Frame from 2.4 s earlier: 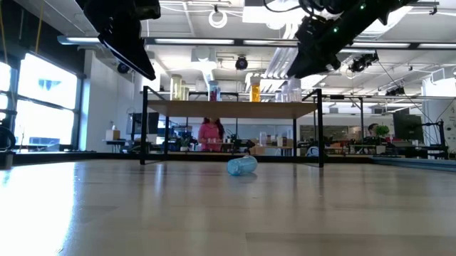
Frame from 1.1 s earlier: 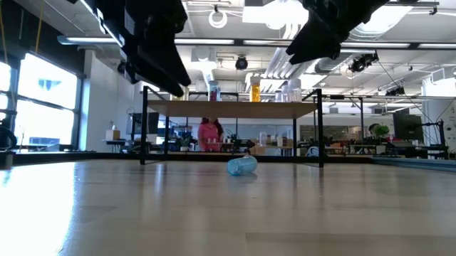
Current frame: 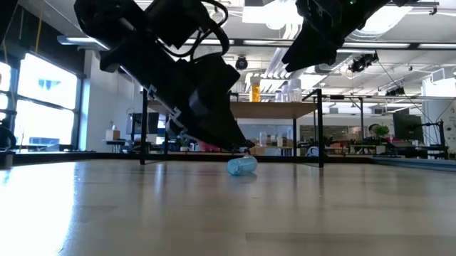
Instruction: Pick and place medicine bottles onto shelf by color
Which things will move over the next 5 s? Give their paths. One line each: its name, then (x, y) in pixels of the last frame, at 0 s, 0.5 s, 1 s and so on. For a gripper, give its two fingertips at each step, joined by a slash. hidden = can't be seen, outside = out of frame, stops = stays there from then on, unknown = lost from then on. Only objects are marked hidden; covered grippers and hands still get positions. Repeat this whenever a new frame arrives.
blue medicine bottle: (242, 166) (242, 166) (242, 166) (243, 166) (241, 166) (229, 155) (203, 101) (187, 43) (185, 39) (186, 41) (187, 44)
robot's left gripper: (231, 147)/(243, 145) (235, 146)/(247, 142) (242, 147)/(253, 144) (230, 173)/(240, 176) (231, 176)/(233, 179) (222, 165)/(223, 167) (200, 105)/(200, 101) (188, 56)/(186, 49) stops
robot's right gripper: (282, 63)/(286, 71) (282, 63)/(286, 71) (281, 61)/(284, 69) (281, 61)/(284, 69) (281, 61)/(284, 69) (280, 60)/(284, 69) (259, 24)/(261, 37) (219, 16)/(222, 28) (197, 13)/(199, 26) (189, 19)/(190, 32) (189, 25)/(190, 33)

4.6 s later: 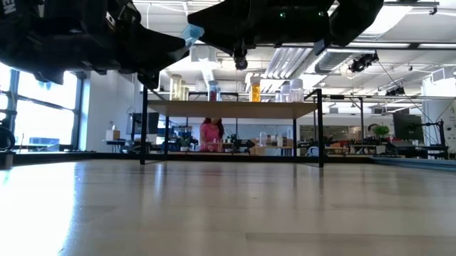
blue medicine bottle: (186, 41) (187, 44) (188, 49) (200, 54) (213, 40) (219, 40) (217, 62) (214, 89) stops
robot's left gripper: (189, 51)/(186, 46) (189, 53)/(187, 47) (190, 57)/(186, 48) (191, 62)/(186, 51) (190, 72)/(188, 63) (188, 88)/(185, 78) stops
robot's right gripper: (189, 20)/(190, 32) (189, 25)/(190, 33) (190, 31)/(191, 39) (199, 44)/(201, 50) (215, 26)/(216, 33) (216, 25)/(219, 29) (209, 61)/(212, 64) (209, 81)/(211, 82) stops

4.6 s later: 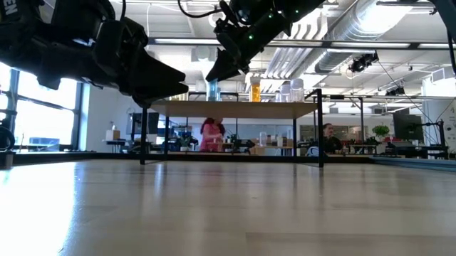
robot's right gripper: (207, 80)/(210, 82) (205, 78)/(210, 81) (213, 65)/(217, 68) (236, 67)/(239, 72) (269, 62)/(271, 68) (323, 71)/(330, 80) (399, 87)/(413, 95) outside outside outside outside

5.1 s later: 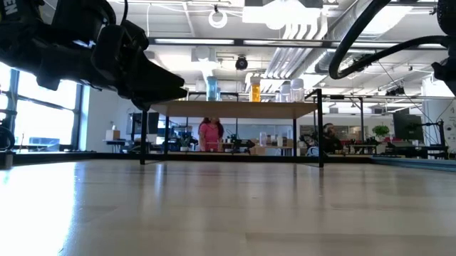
orange medicine bottle: hidden hidden (445, 148) (304, 48) (229, 1) (216, 2) (211, 5) (210, 8) (210, 24) (209, 40) (214, 54)
robot's left gripper: (187, 94)/(184, 85) (187, 94)/(184, 85) (186, 88)/(180, 77) (185, 78)/(175, 64) (200, 39)/(190, 21) (214, 4)/outside (216, 6)/outside (215, 2)/outside (215, 6)/outside (215, 42)/(217, 39) (219, 66)/(221, 64)
robot's right gripper: outside outside outside (321, 71)/(321, 82) (228, 5)/(232, 9) (216, 16)/(222, 17) (208, 18)/(214, 19) (207, 18)/(213, 19) (204, 24)/(212, 26) (221, 23)/(229, 27) (216, 9)/(220, 16)

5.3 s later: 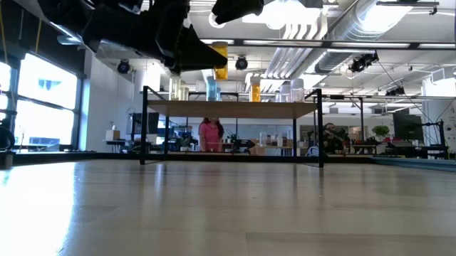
orange medicine bottle: (220, 60) (225, 40) (228, 34) (228, 34) (229, 35) (244, 17) (276, 21) (284, 41) (268, 65) (256, 83) (256, 88)
robot's left gripper: (225, 65)/(227, 63) (231, 46)/(232, 42) (235, 36)/(236, 32) (234, 39)/(236, 35) (233, 46)/(235, 40) (226, 49)/(230, 43) (215, 46)/(216, 40) stops
robot's right gripper: (215, 14)/(217, 22) (218, 16)/(219, 26) (218, 16)/(219, 26) (222, 22)/(223, 28) (222, 22)/(223, 28) (235, 7)/(236, 13) outside (287, 48)/(289, 52) (262, 68)/(265, 71) (251, 80)/(255, 83) (251, 85)/(255, 86)

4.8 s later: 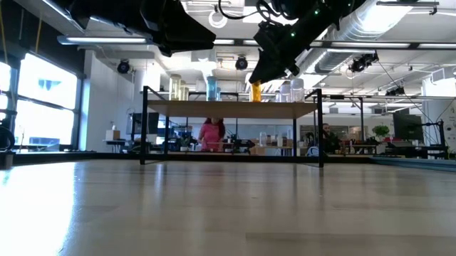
robot's left gripper: (214, 46)/(216, 40) (214, 46)/(216, 40) (213, 48)/(215, 42) (182, 27)/(176, 15) (145, 42)/(133, 27) (125, 59)/(112, 47) (123, 51)/(109, 38) stops
robot's right gripper: (250, 84)/(254, 86) (251, 85)/(255, 87) (248, 77)/(255, 80) (258, 52)/(262, 57) (303, 44)/(302, 53) (344, 37)/(336, 49) (357, 41)/(349, 52) (360, 58)/(352, 68) (361, 65)/(353, 74) stops

